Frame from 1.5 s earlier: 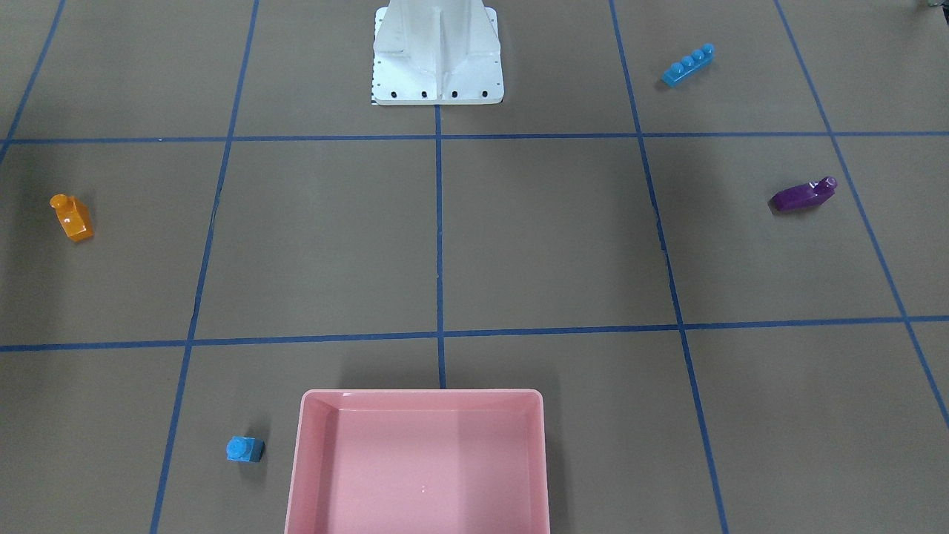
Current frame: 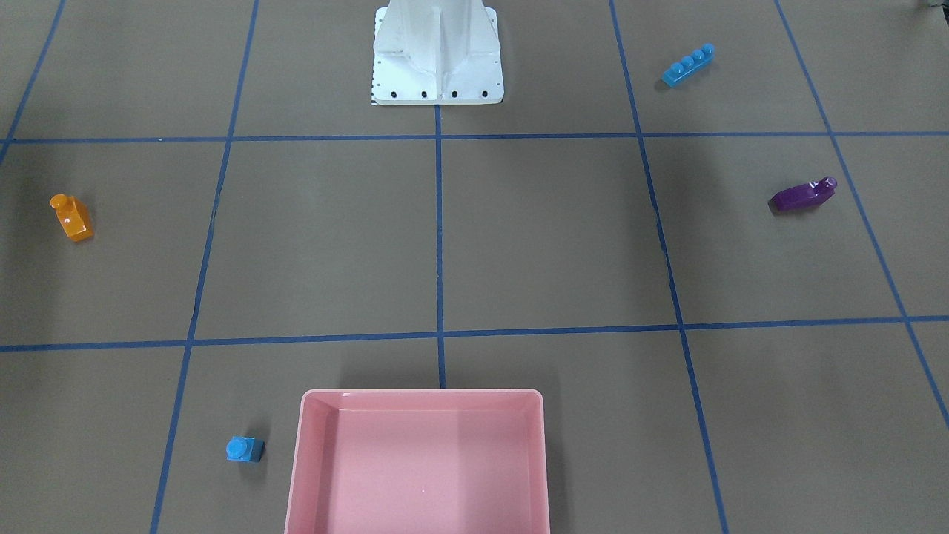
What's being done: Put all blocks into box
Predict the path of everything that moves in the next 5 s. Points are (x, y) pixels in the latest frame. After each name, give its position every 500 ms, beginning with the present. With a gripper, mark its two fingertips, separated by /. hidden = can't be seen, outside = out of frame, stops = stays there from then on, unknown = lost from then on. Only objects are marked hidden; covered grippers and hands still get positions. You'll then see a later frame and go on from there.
robot's left gripper: outside outside outside outside outside outside outside outside outside/(923, 194) (849, 188)/(804, 159) (749, 166)/(708, 135)
robot's right gripper: outside outside outside outside outside outside outside outside outside outside (33, 301)/(13, 303)

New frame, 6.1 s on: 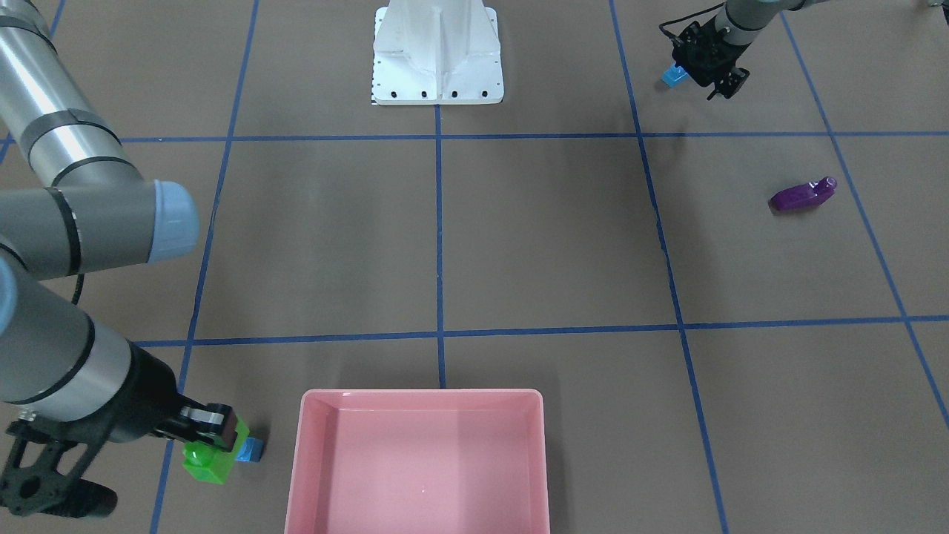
green block: (214, 452) (303, 458) (385, 462) (404, 453) (420, 446) stops
long blue block: (688, 65) (688, 65) (686, 73) (663, 144) (627, 228) (546, 355) (535, 408) (525, 460) (516, 506) stops
robot's left gripper: (698, 87)/(670, 57) (696, 81)/(668, 54) (690, 79)/(677, 66) (684, 120)/(672, 112) (639, 226)/(623, 218) (545, 359)/(523, 353) (496, 475)/(472, 472) (507, 504)/(462, 500) (543, 473)/(465, 464) (646, 400)/(576, 383) (768, 314)/(713, 282)
robot's right gripper: (279, 456)/(252, 451) (372, 455)/(347, 449) (409, 451)/(373, 443) (411, 444)/(345, 431) (257, 444)/(193, 435) (141, 388)/(83, 386) (88, 301)/(36, 307) (104, 244)/(54, 254) (98, 222)/(48, 239) (84, 208)/(40, 223) (86, 204)/(69, 211)

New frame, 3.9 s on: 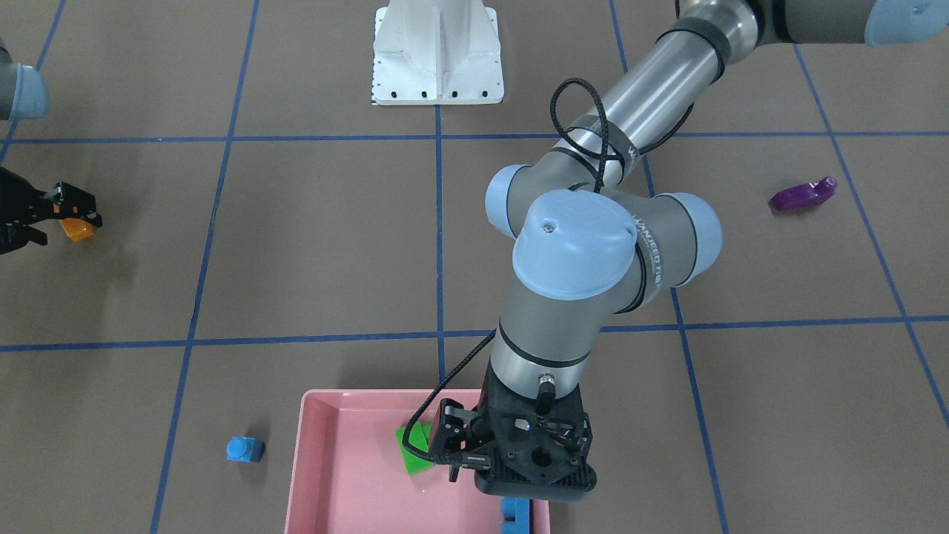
orange block: (71, 218) (69, 219) (71, 222) (109, 247) (176, 320) (254, 409) (317, 471) (345, 468) (362, 466) stops
purple curved block: (802, 194) (802, 194) (802, 194) (802, 194) (802, 194) (802, 194) (802, 194) (802, 194) (796, 201) (777, 220) (686, 318)
robot's left gripper: (535, 482)/(456, 473) (628, 412)/(557, 396) (755, 325)/(697, 296) (829, 244)/(787, 208) (855, 213)/(819, 178) (854, 214)/(820, 179) (838, 211)/(806, 177) (827, 210)/(801, 181) (811, 207)/(799, 193) (778, 236)/(762, 224) (712, 303)/(689, 296)
robot's right gripper: (101, 225)/(50, 242) (85, 208)/(37, 224) (84, 206)/(67, 212) (114, 220)/(97, 225) (188, 315)/(165, 314) (290, 430)/(266, 422) (349, 456)/(325, 447) (378, 451)/(345, 441) (352, 470)/(283, 449) (238, 463)/(168, 452) (193, 452)/(126, 445)

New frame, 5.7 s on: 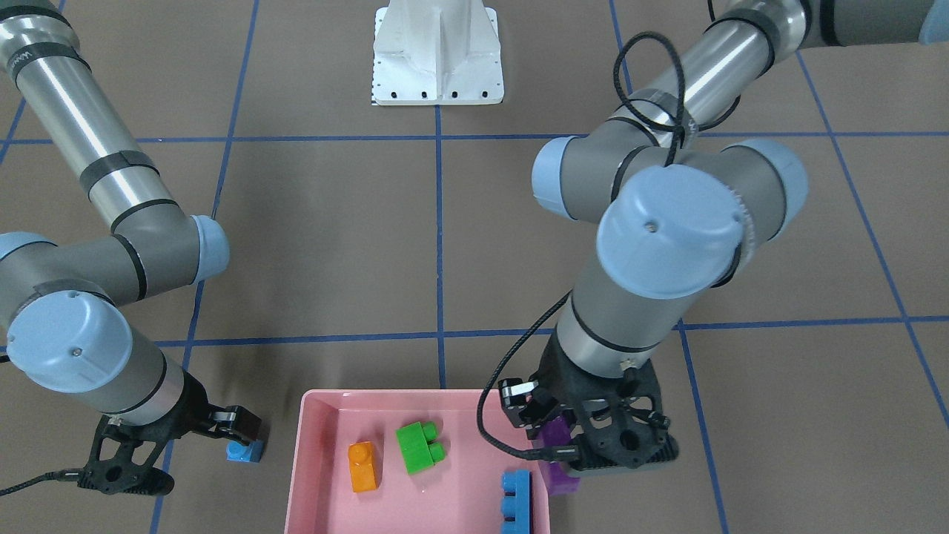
purple curved block: (559, 454) (501, 481) (472, 491) (458, 492) (448, 492) stops
small blue block: (245, 449) (245, 449) (249, 459) (256, 474) (276, 483) (352, 464) (383, 459) stops
robot's left gripper: (555, 430)/(528, 432) (496, 465)/(470, 468) (490, 477)/(430, 482) (590, 439)/(506, 439) (817, 391)/(740, 374) outside/(929, 273) outside outside outside outside outside
robot's right gripper: (248, 438)/(186, 432) (269, 454)/(210, 446) (267, 455)/(219, 448) (245, 471)/(223, 468) (309, 480)/(285, 474) (386, 454)/(348, 443) (263, 382)/(198, 367) (22, 238)/outside outside outside outside

